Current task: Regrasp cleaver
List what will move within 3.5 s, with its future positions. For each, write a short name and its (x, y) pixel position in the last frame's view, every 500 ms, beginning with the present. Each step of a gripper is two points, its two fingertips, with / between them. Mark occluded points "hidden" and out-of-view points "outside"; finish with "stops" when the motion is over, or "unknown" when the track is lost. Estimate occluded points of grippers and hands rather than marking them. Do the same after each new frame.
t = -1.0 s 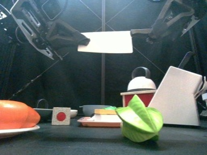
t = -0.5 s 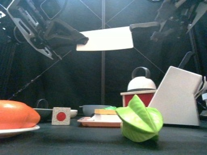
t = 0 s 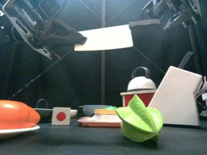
cleaver with white blade and dark handle: (110, 36) (110, 36) (110, 36) (110, 37) (113, 37) (111, 46) (117, 50) (119, 53)
robot's left gripper: (87, 41)/(84, 35) (87, 42)/(84, 36) (87, 42)/(84, 36) (87, 42)/(85, 37) (90, 37)/(87, 31) (87, 43)/(86, 38) (91, 46)/(90, 41) (92, 51)/(91, 46)
robot's right gripper: (155, 11)/(168, 30) (142, 43)/(148, 55) (128, 19)/(125, 37) (149, 9)/(141, 35) (159, 13)/(153, 40) (165, 15)/(156, 39) (161, 33)/(153, 54) (162, 44)/(158, 52)

